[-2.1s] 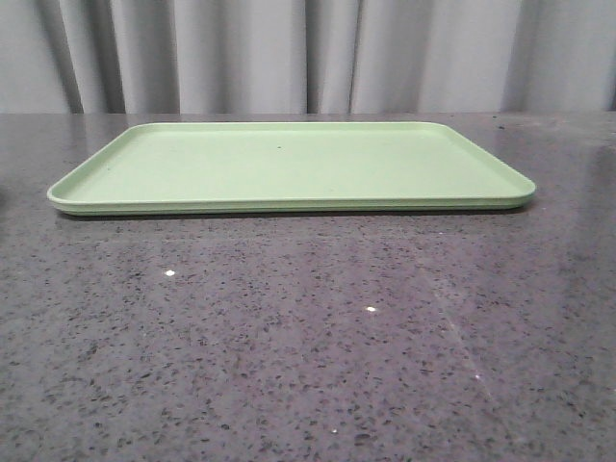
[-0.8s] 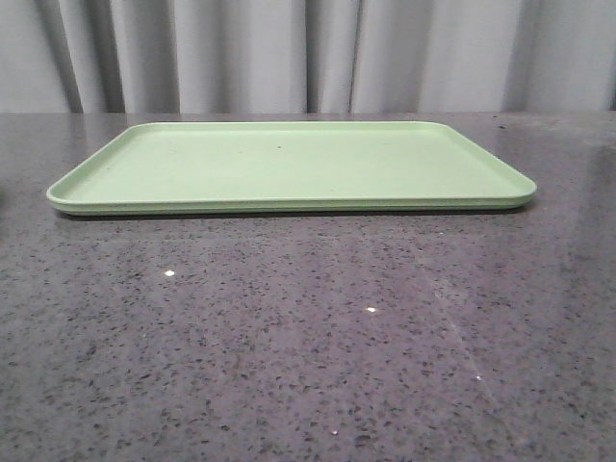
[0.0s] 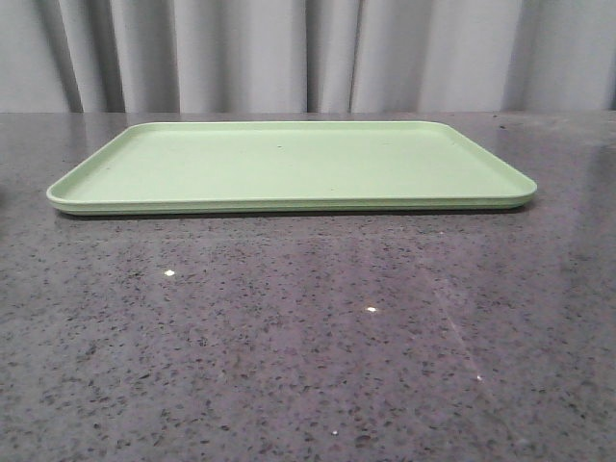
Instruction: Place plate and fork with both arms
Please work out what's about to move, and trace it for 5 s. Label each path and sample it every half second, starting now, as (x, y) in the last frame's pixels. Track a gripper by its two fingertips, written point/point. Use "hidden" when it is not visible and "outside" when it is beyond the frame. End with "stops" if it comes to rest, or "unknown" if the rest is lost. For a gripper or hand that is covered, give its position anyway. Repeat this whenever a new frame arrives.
pale pink plate: hidden hidden hidden hidden hidden hidden hidden hidden hidden (0, 171) (0, 141)

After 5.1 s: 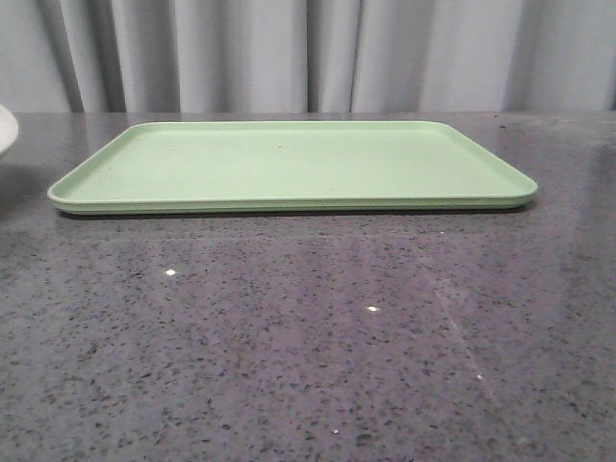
pale pink plate: (0, 133) (95, 134) (189, 135) (265, 137) (265, 144) (265, 151) (266, 156) stops
light blue spoon: hidden hidden hidden (248, 138) (249, 144) (249, 149) stops
yellow fork: hidden hidden hidden (301, 136) (300, 142) (300, 148) stops
robot's left gripper: outside outside (134, 40)/(136, 38) (172, 83)/(174, 81) (165, 94)/(185, 78) outside outside outside outside outside outside
robot's right gripper: outside outside outside outside outside outside outside outside outside (314, 19)/(375, 20) (288, 127)/(343, 125)

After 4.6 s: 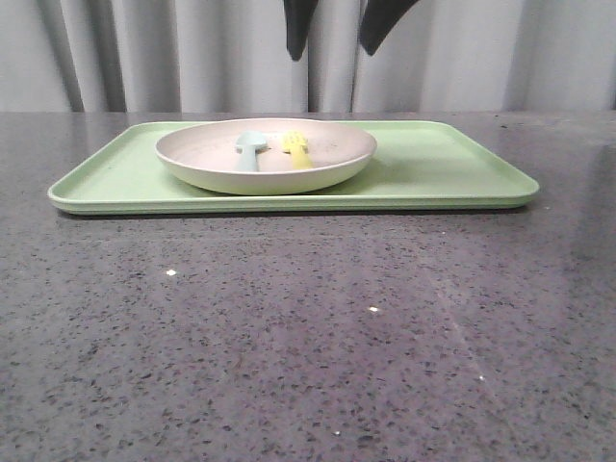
yellow fork: (299, 153) (299, 153) (299, 153) (303, 149) (343, 115) (401, 88) (434, 107) (433, 140) (427, 170) stops
robot's right gripper: (305, 47)/(363, 47) (287, 141)/(342, 139) (287, 163)/(339, 159) (308, 161)/(317, 160) (318, 132)/(327, 132) (419, 86)/(429, 86) (441, 129)/(450, 129) (424, 130)/(458, 128) (419, 129)/(462, 127) (446, 123)/(476, 124) (547, 93)/(583, 97)

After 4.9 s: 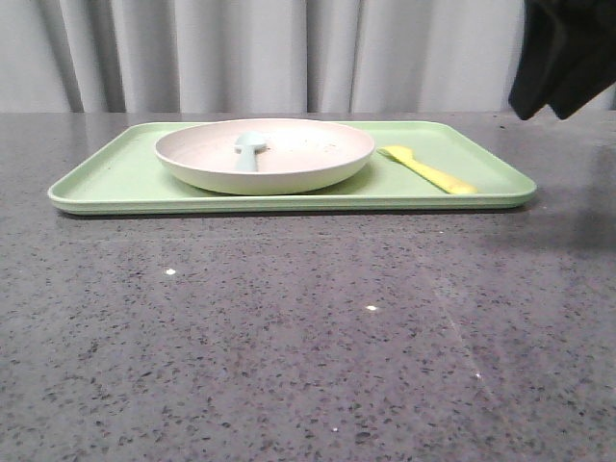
robot's right gripper: (526, 102)/(561, 105) outside outside outside stops

